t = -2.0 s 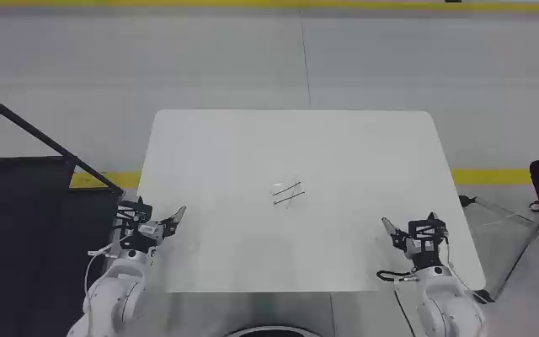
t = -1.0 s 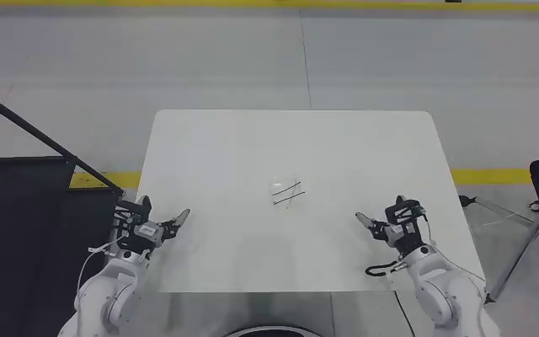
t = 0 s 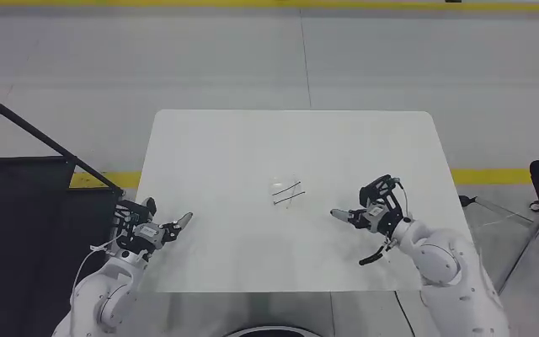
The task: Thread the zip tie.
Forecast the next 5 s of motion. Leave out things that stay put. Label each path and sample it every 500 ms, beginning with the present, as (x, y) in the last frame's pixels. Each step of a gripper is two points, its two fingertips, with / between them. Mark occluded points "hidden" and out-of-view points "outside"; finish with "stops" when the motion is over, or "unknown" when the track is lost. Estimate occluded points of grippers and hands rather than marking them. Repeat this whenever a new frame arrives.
black zip tie: (289, 198) (289, 198) (289, 198) (289, 198) (289, 198) (289, 198) (289, 197) (291, 194) (297, 194) (298, 208) (294, 219)
robot's left gripper: (148, 200)/(193, 215) (151, 200)/(193, 218) (150, 201)/(192, 219) (150, 201)/(192, 219) (150, 201)/(192, 219) (150, 201)/(192, 219) (150, 201)/(192, 219) (150, 201)/(192, 219) (148, 197)/(190, 216) (149, 199)/(188, 226) (144, 198)/(184, 223)
robot's right gripper: (331, 213)/(362, 192) (314, 207)/(330, 190) (308, 199)/(321, 189) (305, 192)/(312, 189) (302, 190)/(308, 189) (301, 190)/(306, 189) (301, 191)/(304, 190) (302, 189)/(302, 189) (311, 188)/(311, 188) (309, 209)/(309, 209) (305, 217)/(305, 217)

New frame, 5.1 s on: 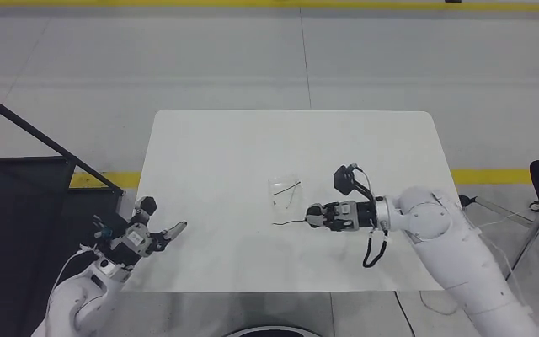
black zip tie: (293, 222) (277, 249) (274, 249) (266, 248) (263, 250) (262, 250) (262, 250) (262, 249) stops
robot's left gripper: (147, 197)/(186, 225) (189, 206)/(212, 260) (205, 210)/(224, 267) (235, 212)/(249, 271) (240, 214)/(253, 271) (258, 228)/(264, 256) (263, 234)/(266, 253) (260, 230)/(264, 251) (264, 236)/(267, 252) (268, 239)/(270, 250) (269, 243)/(269, 243)
robot's right gripper: (305, 219)/(305, 218) (286, 243)/(286, 243) (282, 244)/(282, 243) (273, 242)/(273, 242) (270, 243)/(270, 243) stops

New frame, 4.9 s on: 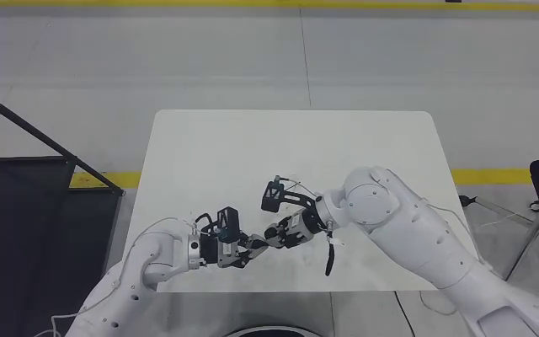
black zip tie: (260, 249) (254, 235) (246, 222) (240, 211) (237, 205) stops
robot's left gripper: (269, 244)/(269, 245) (264, 229)/(264, 229) (253, 217)/(253, 218) (247, 203)/(247, 203) (243, 197)/(243, 197) stops
robot's right gripper: (267, 243)/(267, 243) (266, 251)/(275, 219) (277, 243)/(286, 200) (272, 247)/(280, 203) (251, 232)/(257, 209) (244, 223)/(247, 212) (242, 221)/(245, 214) (242, 219)/(243, 218) (240, 225)/(243, 213) (240, 222)/(241, 218) (240, 220)/(240, 220)

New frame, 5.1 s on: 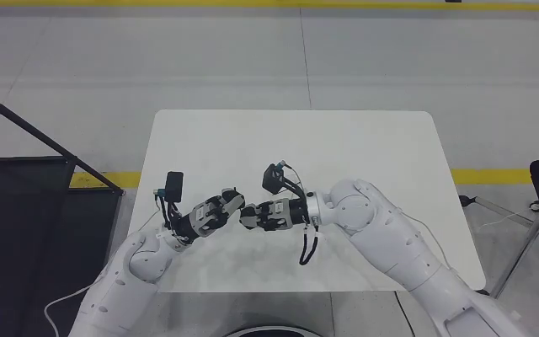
black zip tie: (239, 204) (239, 204) (239, 204) (239, 204) (235, 203) (227, 200) (228, 193) stops
robot's left gripper: (243, 194)/(243, 195) (242, 191)/(244, 197) (241, 190)/(243, 197) (242, 193)/(242, 194) (237, 189)/(238, 190) (230, 187)/(230, 188) (231, 182)/(231, 182) stops
robot's right gripper: (240, 220)/(240, 220) (240, 221)/(240, 220) (240, 221)/(240, 220) (240, 220)/(240, 220) (245, 218)/(249, 205) (271, 215)/(289, 185) (280, 191)/(317, 174) (289, 187)/(318, 179) (294, 182)/(309, 178) (294, 181)/(305, 178) (296, 181)/(300, 180)

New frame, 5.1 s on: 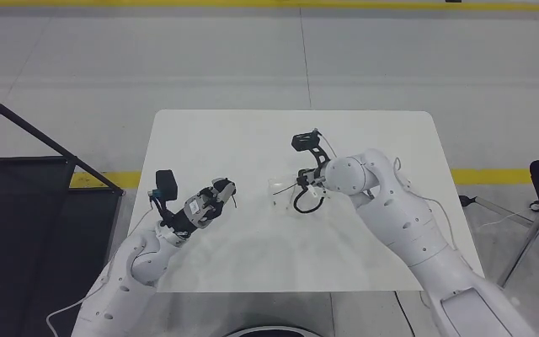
black zip tie: (232, 193) (235, 191) (240, 194) (244, 196) (247, 198) stops
black zip tie: (287, 188) (288, 179) (292, 187) (295, 191) (289, 203) (285, 209) (280, 199) (276, 195) (274, 193) stops
robot's left gripper: (234, 181)/(234, 182) (237, 180)/(237, 181) (244, 185)/(244, 186) (245, 186)/(245, 186) (249, 186)/(250, 187) stops
robot's right gripper: (297, 180)/(298, 180) (299, 174)/(299, 174) (309, 183)/(309, 183) (308, 188)/(309, 188) (305, 196)/(306, 195) (302, 204)/(302, 204) (298, 197)/(299, 197) (292, 191)/(292, 191) (290, 189)/(291, 189) stops

